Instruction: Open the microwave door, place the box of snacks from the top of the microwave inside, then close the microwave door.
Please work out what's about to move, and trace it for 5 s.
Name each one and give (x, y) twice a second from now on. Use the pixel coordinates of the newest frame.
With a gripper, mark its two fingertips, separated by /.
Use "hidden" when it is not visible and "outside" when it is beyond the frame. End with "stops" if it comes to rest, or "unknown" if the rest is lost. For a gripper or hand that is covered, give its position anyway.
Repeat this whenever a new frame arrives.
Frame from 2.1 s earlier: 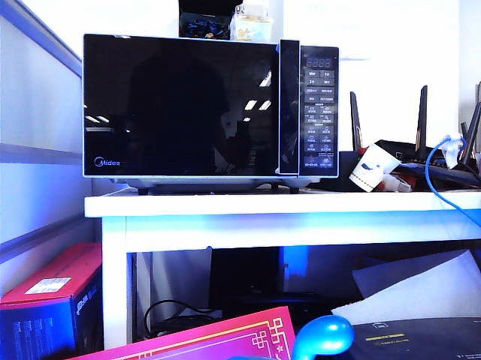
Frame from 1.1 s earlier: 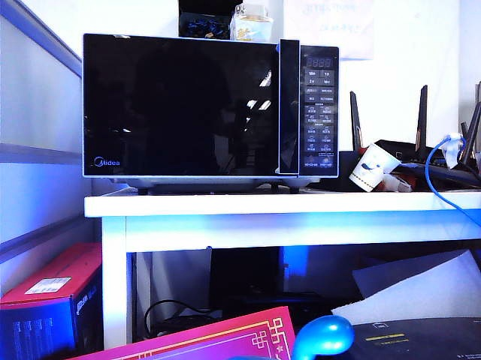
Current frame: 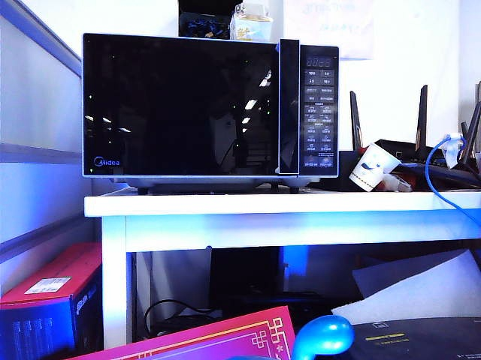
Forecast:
robot's right gripper: outside outside outside/(348, 8) (280, 22)/(320, 37) (267, 53)/(310, 62) (263, 68)/(304, 76) (271, 80)/(301, 84) (278, 81)/(295, 83) (279, 82)/(296, 84) (271, 46)/(307, 52) outside/(334, 0)

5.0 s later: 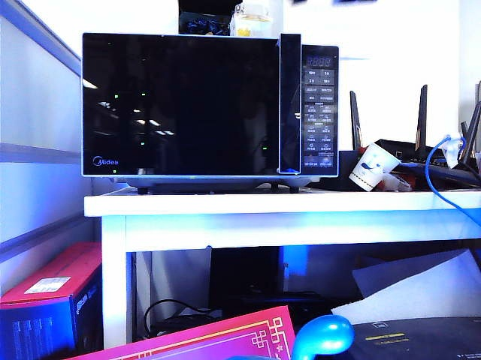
black microwave door: (192, 105) (192, 105) (192, 105) (192, 104) (189, 99) (187, 95) (185, 92) (185, 91) (183, 91) (183, 91) (174, 88)
robot's right gripper: outside (334, 12)/(366, 14) (316, 61)/(346, 65) (299, 60)/(326, 67) (289, 40)/(311, 54) (283, 10)/(300, 35) outside/(283, 10) outside outside outside/(275, 0) outside

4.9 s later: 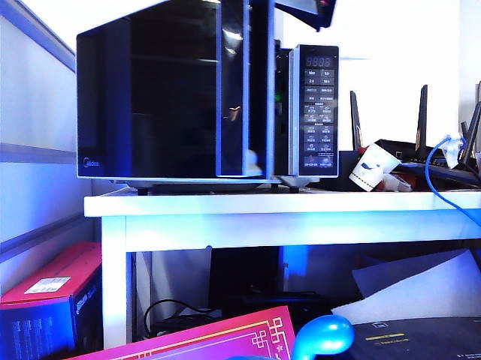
black microwave door: (177, 88) (164, 86) (135, 84) (69, 83) (46, 83) (45, 83) (48, 83) stops
robot's right gripper: outside outside outside outside outside outside outside outside outside outside/(270, 1) (229, 14)/(269, 16)

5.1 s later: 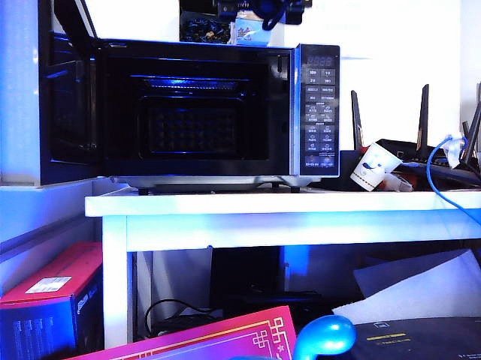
clear plastic snack box: (251, 25) (251, 25) (253, 25) (255, 18) (251, 3) (227, 14) (203, 35) (198, 92) (200, 120) (203, 129) (203, 136)
robot's right gripper: (228, 17)/(268, 20) (227, 35)/(266, 37) (234, 34)/(259, 36) (237, 24)/(262, 25) outside outside (193, 24)/(215, 36) (185, 91)/(207, 97) (192, 128)/(214, 129) (191, 132)/(214, 133) (188, 140)/(211, 141)

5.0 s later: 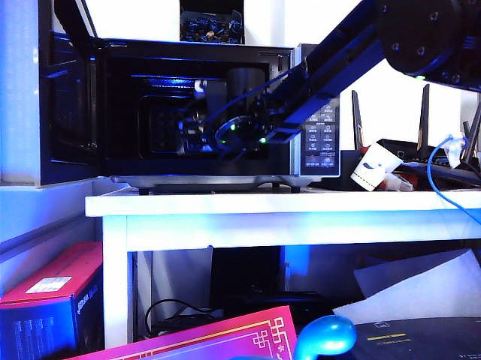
black microwave door: (49, 83) (49, 83) (49, 83) (49, 83) (49, 83) (49, 83) (49, 83) (49, 83) (49, 83) (64, 83) (137, 85)
clear plastic snack box: (203, 137) (203, 142) (204, 144) stops
robot's left gripper: outside outside outside outside outside outside outside outside outside outside (95, 0)/(95, 0)
robot's right gripper: (188, 141)/(211, 141) (187, 139)/(214, 139) (174, 121)/(211, 122) (202, 114)/(211, 115) (208, 140)/(208, 140) (201, 149)/(202, 149) (206, 148)/(206, 148) (201, 95)/(202, 96) outside outside outside

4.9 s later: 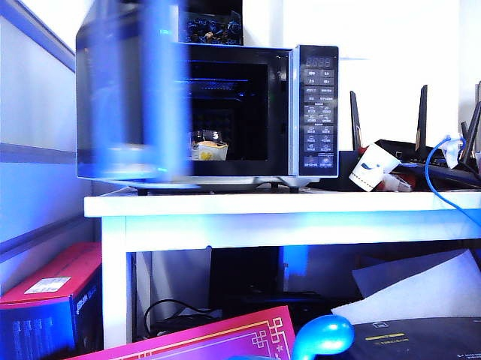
black microwave door: (132, 84) (177, 89) (187, 95) (190, 100) (191, 103) (191, 105) stops
robot's left gripper: (90, 0)/(90, 0) outside (223, 9)/(223, 9) (243, 15)/(243, 15) (251, 46)/(251, 46) (232, 53)/(232, 53) (219, 59)/(219, 59) (213, 55)/(213, 55) outside outside outside

